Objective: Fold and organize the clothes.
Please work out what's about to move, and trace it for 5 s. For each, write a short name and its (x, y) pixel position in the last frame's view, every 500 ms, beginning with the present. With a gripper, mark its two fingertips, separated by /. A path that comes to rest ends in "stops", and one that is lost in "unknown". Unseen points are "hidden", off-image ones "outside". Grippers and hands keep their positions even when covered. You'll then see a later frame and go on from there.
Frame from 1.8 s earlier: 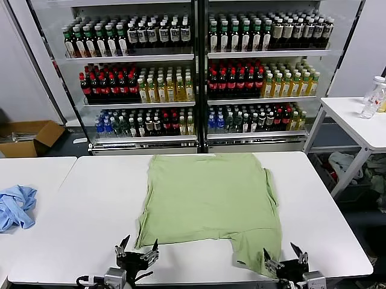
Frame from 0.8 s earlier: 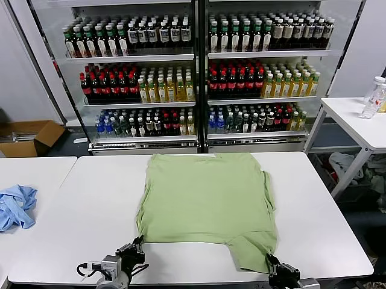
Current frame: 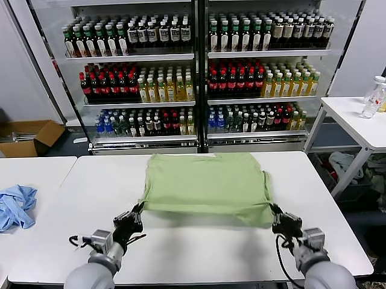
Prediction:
green polo shirt: (208, 186) (206, 184) (206, 184) (207, 186) (207, 187) (207, 197) (205, 209) (205, 212) stops
robot's left gripper: (145, 198)/(146, 199) (145, 189)/(153, 190) (132, 198)/(153, 200) (139, 203)/(149, 204) (144, 207)/(145, 207) (135, 228)/(137, 228) (117, 227)/(130, 229) (120, 195)/(142, 196) (129, 179)/(149, 180) (141, 179)/(150, 180) (147, 183)/(148, 183)
robot's right gripper: (270, 200)/(268, 200) (265, 185)/(258, 187) (280, 195)/(259, 200) (273, 207)/(260, 209) (270, 212)/(268, 212) (277, 229)/(275, 229) (285, 213)/(270, 219) (271, 176)/(250, 180) (251, 159)/(233, 162) (238, 166)/(228, 168) (232, 169)/(231, 169)

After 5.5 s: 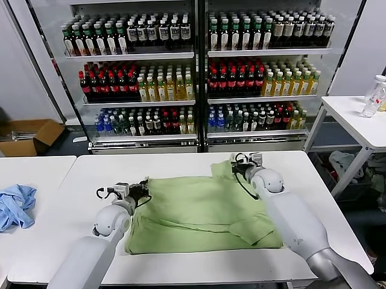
green polo shirt: (204, 213) (205, 213) (206, 222) (206, 225) (206, 225) (195, 225) (177, 225) (141, 220) (167, 220) stops
robot's left gripper: (146, 178)/(147, 178) (145, 179)/(146, 179) (146, 206)/(148, 207) (136, 217)/(150, 220) (129, 223)/(149, 224) (139, 226)/(145, 225) (106, 221)/(108, 221) (89, 201)/(90, 201) (161, 203)/(163, 202) (161, 204)/(174, 201) (115, 215)/(136, 210)
robot's right gripper: (234, 162)/(233, 162) (247, 165)/(246, 165) (263, 196)/(261, 196) (272, 215)/(257, 218) (279, 219)/(256, 225) (280, 218)/(257, 223) (282, 214)/(259, 220) (282, 216)/(259, 221) (282, 214)/(258, 219) (280, 211)/(257, 217) (280, 210)/(257, 215)

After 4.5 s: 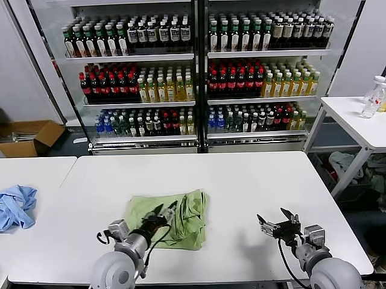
green polo shirt: (166, 221) (166, 221) (168, 221) (144, 218) (125, 213) (114, 205) (139, 206) (166, 208) (166, 208) (165, 208) (174, 205)
robot's left gripper: (161, 204)/(174, 201) (115, 215)/(136, 210) (134, 214)/(141, 212) (124, 206)/(125, 206) (66, 188)/(67, 187) (117, 183)/(118, 182) (189, 189)/(192, 187) (183, 181)/(199, 177) (113, 186)/(137, 180) (96, 190)/(121, 184) (99, 189)/(124, 183)
robot's right gripper: (280, 211)/(257, 217) (280, 210)/(257, 215) (284, 210)/(260, 215) (286, 209)/(263, 214) (286, 209)/(262, 214) (286, 211)/(262, 215) (285, 205)/(261, 211) (268, 198)/(245, 203) (218, 195)/(197, 199) (201, 201)/(190, 203) (204, 195)/(203, 195)

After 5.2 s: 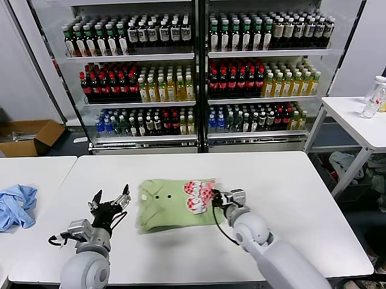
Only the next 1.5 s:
green polo shirt: (179, 204) (191, 202) stops
robot's left gripper: (103, 190)/(127, 184) (115, 191)/(140, 186) (113, 192)/(139, 189) (106, 192)/(133, 190)
robot's right gripper: (213, 191)/(211, 192) (246, 176)/(236, 178) (274, 172)/(250, 176) (288, 174)/(261, 178)

